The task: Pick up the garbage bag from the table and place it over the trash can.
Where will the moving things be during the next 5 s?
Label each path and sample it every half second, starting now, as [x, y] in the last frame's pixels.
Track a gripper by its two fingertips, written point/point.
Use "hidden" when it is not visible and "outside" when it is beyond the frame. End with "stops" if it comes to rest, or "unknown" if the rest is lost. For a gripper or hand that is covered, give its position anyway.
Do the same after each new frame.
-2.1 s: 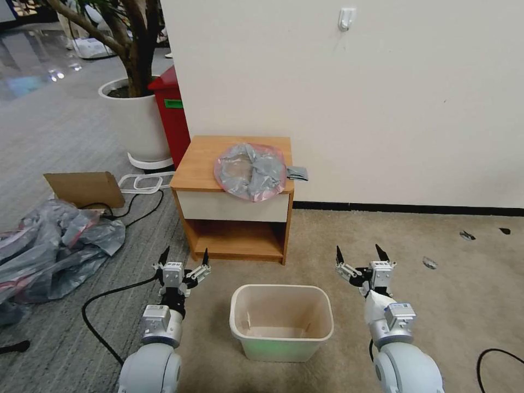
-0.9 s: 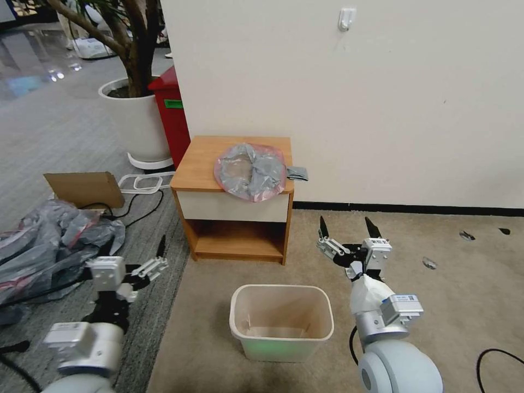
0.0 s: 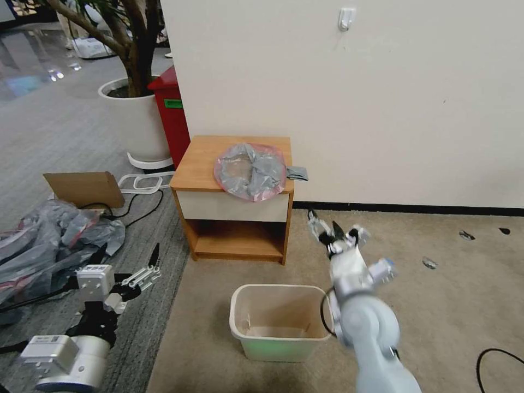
gray garbage bag with pink rim: [253, 172] [253, 172] [253, 172] [253, 172] [251, 173] [237, 211] [241, 280] [242, 303] [242, 307] [242, 312] [244, 313]
robot's left gripper: [108, 244]/[159, 243] [109, 245]/[160, 244] [111, 242]/[161, 241] [110, 241]/[161, 240] [107, 241]/[158, 239] [106, 239]/[157, 238] [107, 236]/[158, 236] [109, 236]/[159, 236] [108, 237]/[159, 237] [121, 242]/[170, 243] [178, 270]/[219, 276]
robot's right gripper: [333, 222]/[310, 206] [314, 195]/[306, 174] [309, 187]/[304, 165] [303, 175]/[301, 165] [301, 171]/[301, 171] [288, 187]/[288, 186] [279, 241]/[279, 241] [296, 282]/[296, 282] [307, 300]/[301, 293] [337, 296]/[317, 275] [364, 266]/[336, 250]

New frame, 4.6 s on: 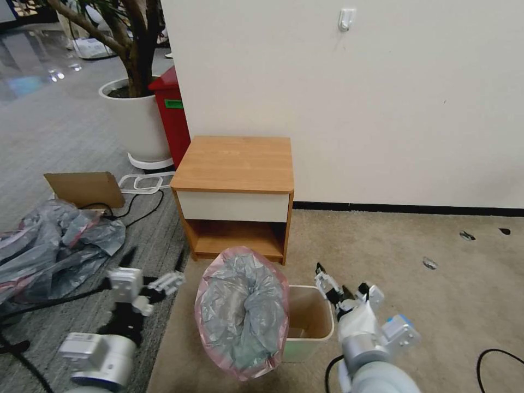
gray garbage bag with pink rim: [242, 313] [244, 313] [246, 314] [248, 314] [254, 316] [257, 318] [260, 320] [261, 316] [260, 307] [259, 298] [258, 291]
pale green trash can: [281, 323] [281, 323] [281, 323] [281, 323] [281, 323] [281, 323] [281, 323] [281, 318] [280, 309] [280, 300] [281, 293]
robot's left gripper: [135, 246]/[182, 248] [187, 275]/[227, 281] [212, 296]/[242, 301] [216, 296]/[245, 301] [221, 296]/[248, 301] [222, 300]/[241, 302] [228, 304]/[244, 306] [230, 309]/[239, 309] [239, 308]/[241, 308] [236, 278]/[238, 279] [233, 266]/[235, 266]
robot's right gripper: [342, 288]/[319, 266] [368, 263]/[339, 247] [366, 269]/[339, 251] [363, 270]/[336, 253] [358, 271]/[332, 252] [359, 273]/[332, 254] [360, 275]/[333, 256] [359, 283]/[332, 264] [357, 278]/[328, 262] [321, 278]/[287, 283] [311, 272]/[278, 278]

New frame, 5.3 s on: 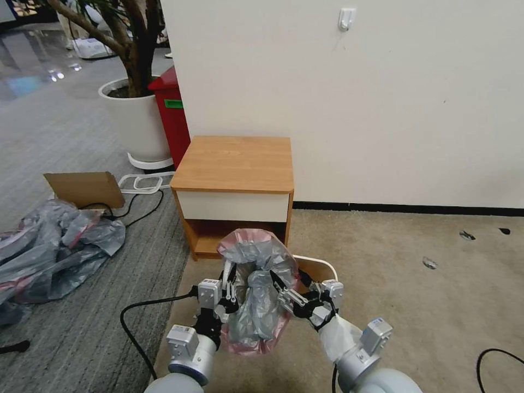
gray garbage bag with pink rim: [257, 289] [257, 288] [262, 281] [268, 274] [274, 272] [278, 272] [275, 268] [267, 261] [260, 251] [254, 241] [257, 240]
pale green trash can: [282, 291] [284, 289] [285, 291] [286, 293] [289, 292] [285, 287] [279, 280] [269, 271] [261, 261] [254, 252] [257, 251]
robot's left gripper: [233, 263]/[236, 264] [235, 263]/[238, 264] [233, 265]/[236, 265] [236, 270]/[238, 270] [242, 272]/[245, 272] [236, 269]/[238, 269] [234, 267]/[236, 267] [220, 270]/[222, 269] [207, 255]/[209, 254] [206, 248]/[208, 248] [209, 247]/[212, 247]
robot's right gripper: [296, 270]/[272, 274] [287, 267]/[281, 268] [299, 256]/[298, 256] [305, 225]/[304, 225] [316, 230]/[316, 230] [336, 236]/[336, 236] [334, 233]/[329, 235] [345, 226]/[320, 231] [309, 268]/[275, 281] [295, 267]/[258, 277] [291, 264]/[255, 270]

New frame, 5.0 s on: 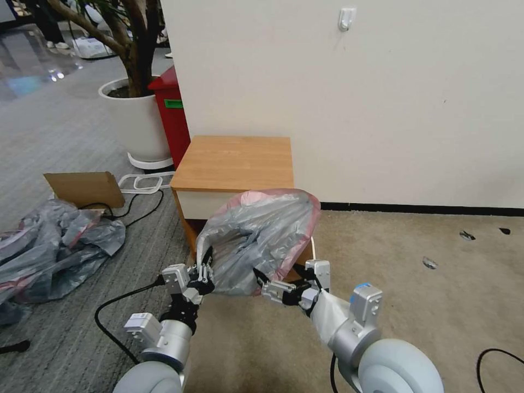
gray garbage bag with pink rim: [257, 240] [255, 236] [259, 240] [252, 241] [246, 242] [246, 242] [247, 242] [248, 242] [251, 243] [256, 244] [254, 247]
pale green trash can: [257, 251] [257, 247] [260, 251] [252, 251] [243, 250] [243, 250] [244, 250] [245, 251] [248, 251] stops
robot's left gripper: [209, 247]/[212, 247] [212, 249]/[214, 248] [213, 250]/[215, 250] [202, 252]/[204, 252] [196, 251]/[197, 250] [195, 253]/[196, 252] [197, 254]/[199, 253] [201, 253]/[203, 252] [203, 254]/[205, 253] [208, 256]/[209, 255] [209, 254]/[210, 253]
robot's right gripper: [291, 264]/[255, 270] [280, 259]/[253, 263] [270, 260]/[262, 261] [279, 261]/[279, 261] [291, 266]/[291, 266] [306, 253]/[288, 259] [322, 225]/[289, 223] [303, 221]/[282, 216] [299, 217]/[295, 216] [313, 213]/[312, 213] [305, 222]/[305, 222]

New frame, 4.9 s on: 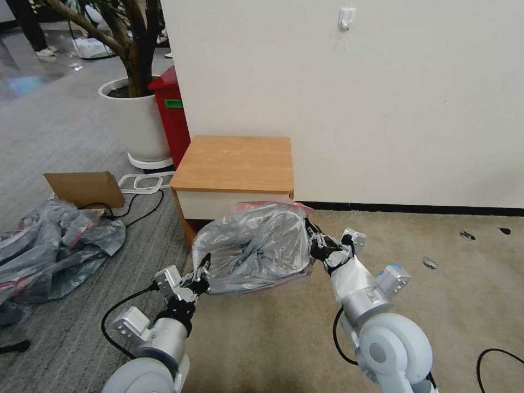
gray garbage bag with pink rim: [255, 246] [251, 248] [252, 248] [252, 248] [249, 247] [246, 246] [240, 250] [235, 256] [232, 262] [230, 266] [235, 265]
pale green trash can: [253, 251] [250, 251] [250, 250] [249, 249] [248, 248] [244, 247] [238, 251] [234, 257] [231, 263] [230, 267] [235, 267]
robot's left gripper: [209, 255]/[210, 254] [207, 257]/[208, 256] [207, 257]/[208, 256] [207, 254]/[208, 253] [206, 250]/[208, 249] [200, 248]/[201, 247] [193, 249]/[195, 248] [190, 257]/[192, 257] [186, 254]/[188, 254] [189, 251]/[191, 251] [195, 251]/[197, 251]
robot's right gripper: [306, 222]/[306, 222] [302, 221]/[302, 220] [309, 221]/[309, 221] [307, 233]/[307, 233] [306, 234]/[306, 234] [304, 235]/[304, 235] [318, 232]/[304, 229] [299, 201]/[267, 216] [240, 242]/[229, 258] [214, 257]/[213, 257] [212, 263]/[211, 263]

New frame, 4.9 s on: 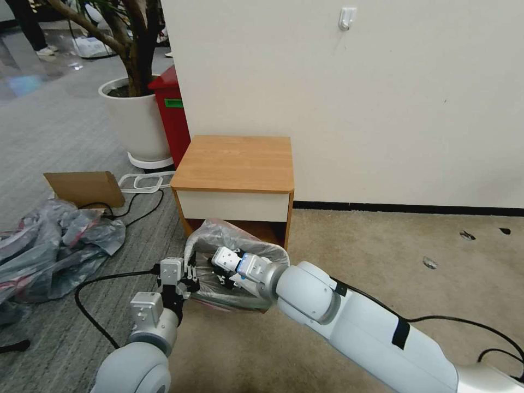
gray garbage bag with pink rim: [234, 266] [238, 262] [241, 262] [244, 262] [246, 261] [247, 262] [246, 263] [253, 277] [264, 305] [266, 310] [270, 311]
pale green trash can: [234, 268] [238, 265] [241, 266] [244, 266] [246, 266] [247, 265] [246, 266] [252, 280] [264, 309] [266, 316] [270, 316]
robot's left gripper: [194, 251]/[196, 251] [195, 251]/[197, 251] [198, 251]/[200, 251] [203, 250]/[205, 250] [206, 247]/[208, 248] [203, 249]/[205, 249] [206, 253]/[208, 253] [214, 273]/[215, 273] [222, 301]/[223, 300] [225, 310]/[230, 309] [214, 311]/[238, 306]
robot's right gripper: [210, 261]/[210, 261] [215, 266]/[215, 266] [218, 264]/[218, 264] [224, 263]/[224, 263] [226, 265]/[226, 265] [219, 268]/[219, 268] [229, 264]/[228, 264] [301, 220]/[297, 222] [363, 237]/[337, 238] [370, 238]/[333, 238] [370, 237]/[333, 236]

